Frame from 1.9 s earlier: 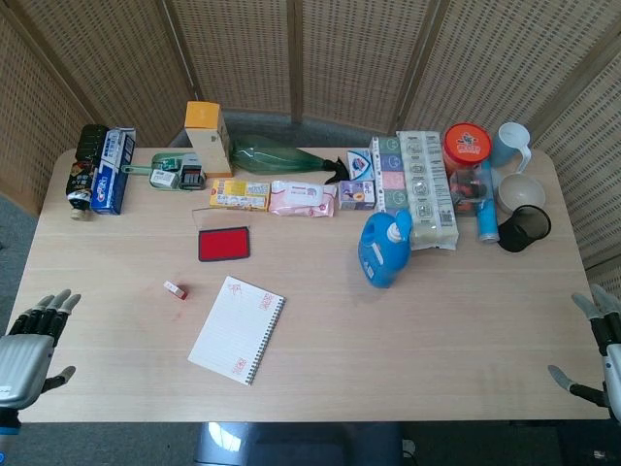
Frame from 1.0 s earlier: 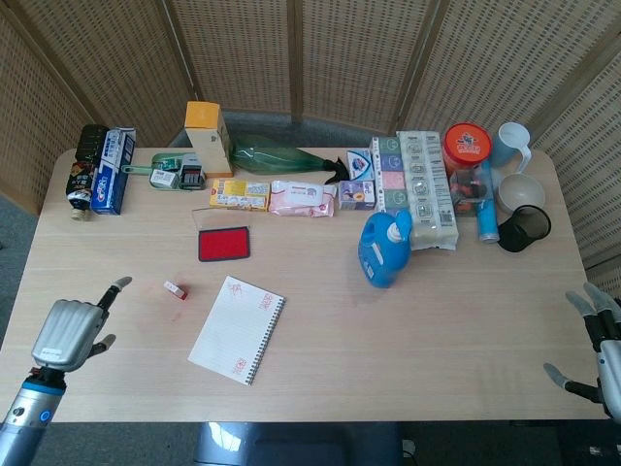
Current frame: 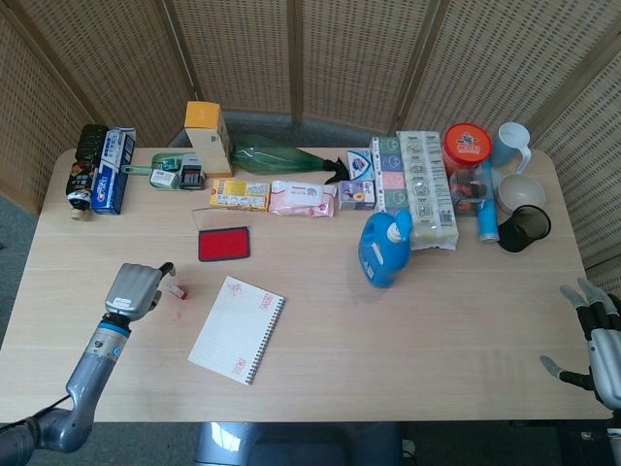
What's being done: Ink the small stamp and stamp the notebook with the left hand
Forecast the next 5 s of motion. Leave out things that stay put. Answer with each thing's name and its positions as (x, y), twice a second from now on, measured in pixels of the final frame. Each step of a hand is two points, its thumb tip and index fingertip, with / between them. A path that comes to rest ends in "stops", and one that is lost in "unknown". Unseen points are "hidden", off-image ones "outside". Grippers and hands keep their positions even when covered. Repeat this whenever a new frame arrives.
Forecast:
small white and red stamp: (176, 290) (176, 290) (176, 290) (176, 290) (177, 289) (178, 289) (183, 252) (193, 243) (202, 243) (205, 244) (208, 242)
left robot hand: (160, 292)/(174, 273) (163, 295)/(175, 277) (166, 292)/(179, 276) (169, 290)/(180, 277) (172, 288)/(180, 279) (173, 287)/(180, 280) (179, 250)/(185, 243) (189, 241)/(198, 233) (198, 242)/(208, 235) (200, 242)/(212, 237) (203, 240)/(215, 234)
right robot hand: (541, 357)/(561, 286) (541, 357)/(562, 286) (543, 356)/(563, 285) (542, 355)/(563, 285) (541, 355)/(562, 285) (542, 355)/(563, 285) (543, 353)/(565, 283) (549, 348)/(571, 281) stops

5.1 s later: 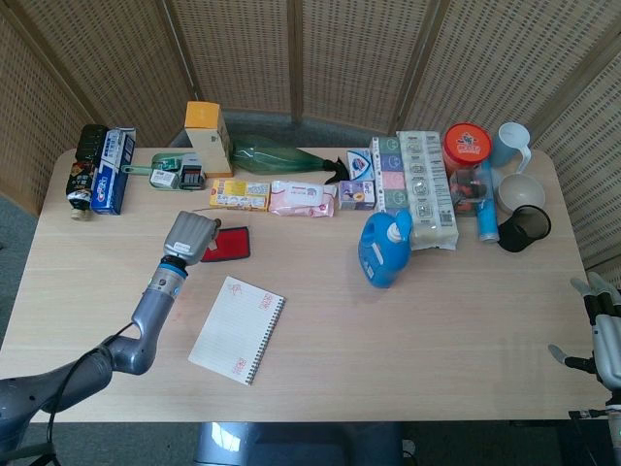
small white and red stamp: (209, 241) (222, 270) (204, 326) (193, 343) (196, 351) (199, 352) (200, 352) (199, 347) (183, 318) (164, 300) (160, 297)
left robot hand: (204, 239)/(215, 233) (216, 268)/(227, 262) (198, 325)/(208, 318) (187, 343)/(198, 337) (190, 350)/(201, 345) (193, 352)/(205, 346) (195, 352)/(206, 345) (193, 347)/(205, 339) (176, 317)/(186, 310) (158, 298)/(167, 291) (154, 295)/(163, 288)

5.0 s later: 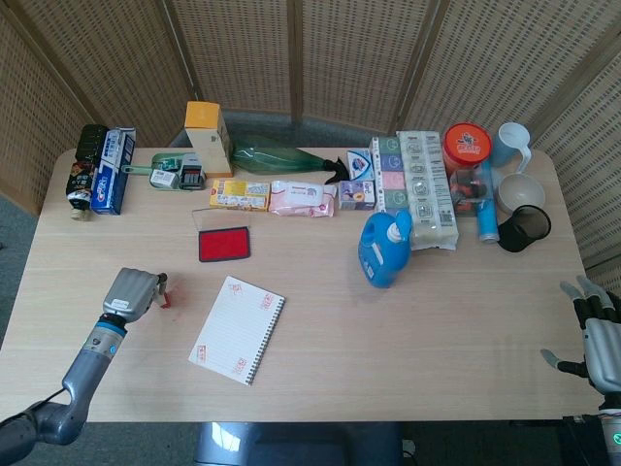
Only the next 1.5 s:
left robot hand: (154, 295)/(163, 288) (155, 295)/(162, 288) (158, 293)/(168, 280) (155, 288)/(165, 272)

